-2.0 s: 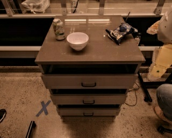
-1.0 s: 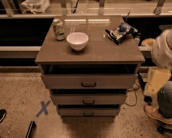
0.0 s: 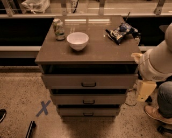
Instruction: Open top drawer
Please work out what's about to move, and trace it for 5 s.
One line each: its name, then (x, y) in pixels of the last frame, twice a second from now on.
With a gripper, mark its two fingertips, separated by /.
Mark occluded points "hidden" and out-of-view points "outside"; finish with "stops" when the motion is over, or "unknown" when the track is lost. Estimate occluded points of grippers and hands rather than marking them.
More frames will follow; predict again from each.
robot gripper: (131, 56)/(140, 101) (124, 63)/(129, 106) (115, 72)/(119, 111) (112, 74)/(117, 111) (111, 72)/(116, 106) (111, 70)/(114, 99) (109, 72)/(110, 91) (113, 76)/(114, 95) (116, 84)/(120, 104) (119, 82)/(127, 115) (114, 76)/(126, 115)

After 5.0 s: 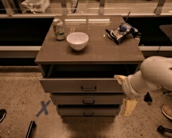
robot gripper: (114, 76)/(126, 115) (110, 74)/(120, 111) (106, 72)/(114, 106) (103, 71)/(110, 103) (104, 74)/(109, 100) (106, 78)/(110, 99) (109, 80)/(116, 102) (111, 85)/(120, 105) (112, 87)/(122, 109) (109, 84)/(118, 107) (106, 81)/(113, 106)

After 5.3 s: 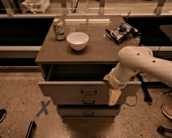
grey drawer with black handle: (89, 83) (89, 85) (90, 91) (90, 91) (90, 91) (90, 91) (90, 91) (90, 91) (90, 91) (90, 92) (90, 94)
robot gripper: (104, 79)/(111, 105) (104, 83)/(112, 109) (105, 91)/(113, 112) (105, 85)/(116, 116) (110, 77)/(123, 112) (111, 72)/(121, 100) (109, 75)/(113, 89) (106, 79)/(109, 89) (102, 83)/(104, 88) (100, 87)/(101, 89) (102, 91)/(103, 93)

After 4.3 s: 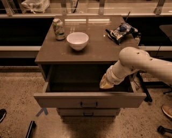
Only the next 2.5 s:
grey drawer with black handle: (90, 91) (90, 93) (90, 96) (90, 98) (90, 100) (90, 101)
robot gripper: (100, 85)/(101, 87) (101, 90)/(102, 92) (103, 94)/(104, 96) (105, 96)/(106, 98) (108, 93)/(109, 96) (110, 91)/(111, 94)

